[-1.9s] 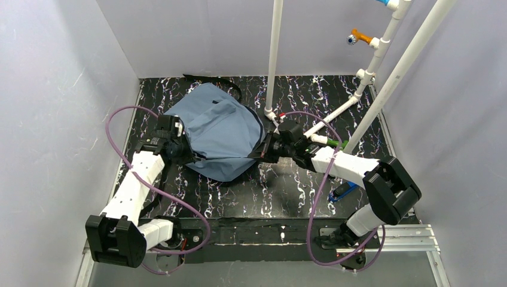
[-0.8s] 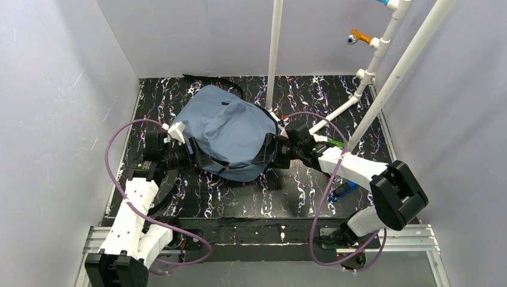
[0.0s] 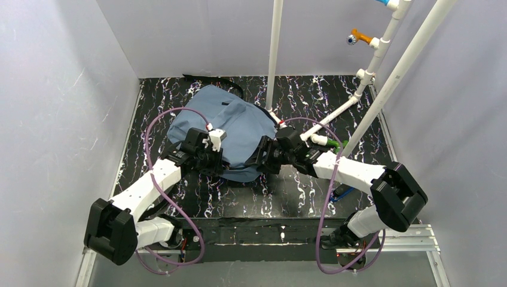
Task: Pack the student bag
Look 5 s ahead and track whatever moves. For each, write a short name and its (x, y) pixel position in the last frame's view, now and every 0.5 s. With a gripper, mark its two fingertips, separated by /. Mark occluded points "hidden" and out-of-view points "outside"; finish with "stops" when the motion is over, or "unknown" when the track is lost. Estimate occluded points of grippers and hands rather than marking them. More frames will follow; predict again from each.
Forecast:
blue-grey backpack: (223, 133) (222, 133) (222, 133) (224, 134) (225, 138) (223, 152) (226, 160) (228, 167) stops
robot's left gripper: (223, 172)/(223, 172) (211, 162)/(211, 162) (201, 159)/(201, 159) (193, 155)/(193, 155) (176, 155)/(189, 154) (199, 124)/(216, 123) (234, 136)/(241, 136) (229, 146)/(239, 146) (229, 149)/(233, 149) stops
robot's right gripper: (245, 163)/(257, 170) (247, 163)/(248, 164) (252, 165)/(252, 165) (253, 164)/(253, 164) (245, 181)/(245, 181) (233, 202)/(245, 191) (248, 170)/(264, 164) (234, 131)/(245, 129) (244, 149)/(244, 149) (237, 145)/(245, 142) (232, 150)/(240, 144)

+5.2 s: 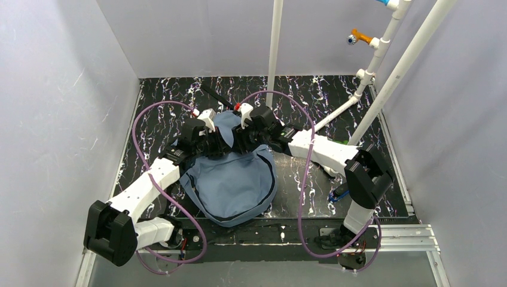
blue-grey backpack: (228, 170) (228, 170) (228, 169) (235, 163) (235, 160) stops
robot's left gripper: (231, 150)/(231, 150) (231, 150)/(231, 150) (202, 157)/(216, 156) (221, 154)/(225, 153) (226, 150)/(233, 147) (212, 176)/(212, 176) (220, 174)/(220, 174) (220, 174)/(220, 174) (218, 175)/(218, 175) (208, 173)/(215, 172) (203, 157)/(219, 157)
robot's right gripper: (232, 150)/(240, 144) (234, 147)/(234, 147) (240, 137)/(240, 137) (234, 129)/(234, 129) (232, 131)/(232, 131) (237, 129)/(237, 129) (205, 154)/(205, 154) (204, 159)/(204, 159) (203, 163)/(203, 163) (214, 148)/(232, 140) (264, 158)/(287, 149)

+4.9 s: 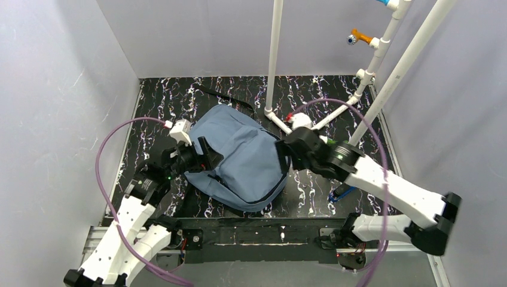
blue stapler: (345, 190) (345, 190) (345, 190) (345, 190) (344, 191) (330, 198) (310, 192) (300, 162) (283, 143) (280, 133) (291, 134)
white pipe frame with taps: (349, 87) (349, 87) (349, 87) (349, 87) (349, 87) (349, 87) (349, 87) (349, 87) (342, 86) (337, 85) (338, 85)
robot's left gripper: (206, 156)/(222, 156) (209, 152)/(225, 154) (206, 154)/(222, 156) (207, 155)/(223, 157) (208, 155)/(223, 157) (206, 151)/(223, 153) (221, 134)/(234, 134) (248, 144)/(251, 144) (245, 152)/(255, 154) (231, 141)/(243, 148) (234, 140)/(246, 147)
robot's right gripper: (281, 162)/(305, 155) (325, 181)/(349, 191) (335, 185)/(354, 199) (337, 185)/(347, 193) (340, 187)/(346, 193) (324, 200)/(331, 204) (305, 197)/(312, 198) (301, 158)/(308, 159) (280, 137)/(285, 138) (284, 138)/(290, 139) (296, 143)/(302, 144)

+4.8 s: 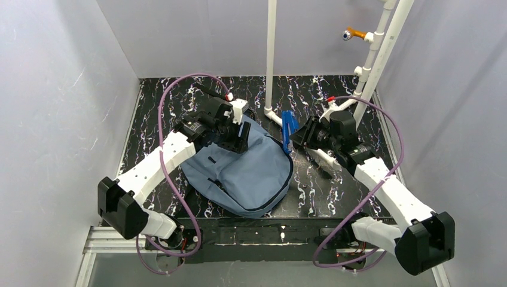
blue stapler: (288, 132) (294, 137) (300, 141) (298, 144) (278, 154) (247, 170) (254, 164) (266, 153) (257, 147) (257, 153) (258, 153)
white pipe frame with taps: (337, 85) (339, 85) (345, 86) (350, 87) stops
robot's left gripper: (235, 143)/(246, 148) (233, 142)/(245, 148) (229, 143)/(242, 150) (226, 144)/(240, 151) (221, 138)/(231, 141) (231, 149)/(239, 152) (228, 157)/(234, 158) (214, 152)/(228, 153) (232, 153)/(237, 155) (234, 157)/(241, 160) (233, 133)/(244, 138)
robot's right gripper: (290, 136)/(295, 138) (299, 142)/(305, 144) (302, 146)/(309, 146) (300, 153)/(307, 153) (294, 153)/(299, 150) (275, 155)/(279, 152) (239, 164)/(245, 160) (260, 147)/(268, 144) (262, 139)/(271, 136) (252, 142)/(260, 139) (255, 148)/(263, 145)

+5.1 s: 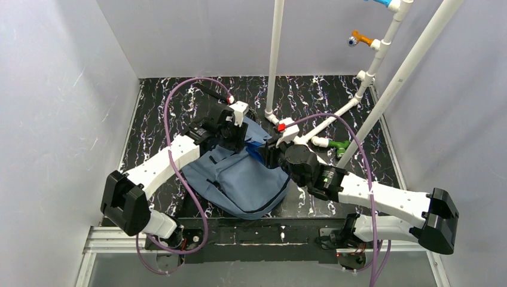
blue stapler: (258, 152) (256, 152) (244, 149) (241, 151) (239, 153) hidden hidden hidden hidden hidden hidden
robot's right gripper: (258, 148)/(266, 144) (255, 148)/(263, 145) (240, 145)/(247, 142) (234, 161)/(252, 150) (243, 160)/(248, 157) (221, 158)/(228, 152) (229, 159)/(231, 157) (232, 153)/(234, 153) (230, 166)/(232, 164) (224, 160)/(224, 160) (237, 144)/(242, 142)

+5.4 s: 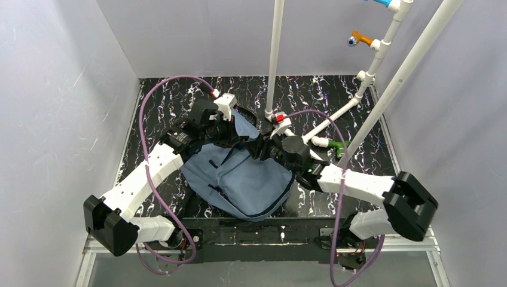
robot's left gripper: (240, 139)/(240, 139) (240, 140)/(240, 140) (241, 141)/(241, 141) (244, 140)/(244, 141) (238, 139)/(245, 142) (182, 153)/(197, 152) (220, 155)/(234, 159) (224, 151)/(238, 157) (223, 152)/(236, 158) (233, 157)/(233, 157) (220, 147)/(224, 149)
robot's right gripper: (244, 142)/(252, 140) (245, 137)/(246, 136) (247, 141)/(251, 139) (237, 146)/(239, 145) (239, 146)/(245, 142) (234, 151)/(246, 140) (232, 153)/(244, 142) (246, 151)/(260, 142) (260, 148)/(276, 141) (259, 148)/(276, 141) (252, 153)/(267, 145)

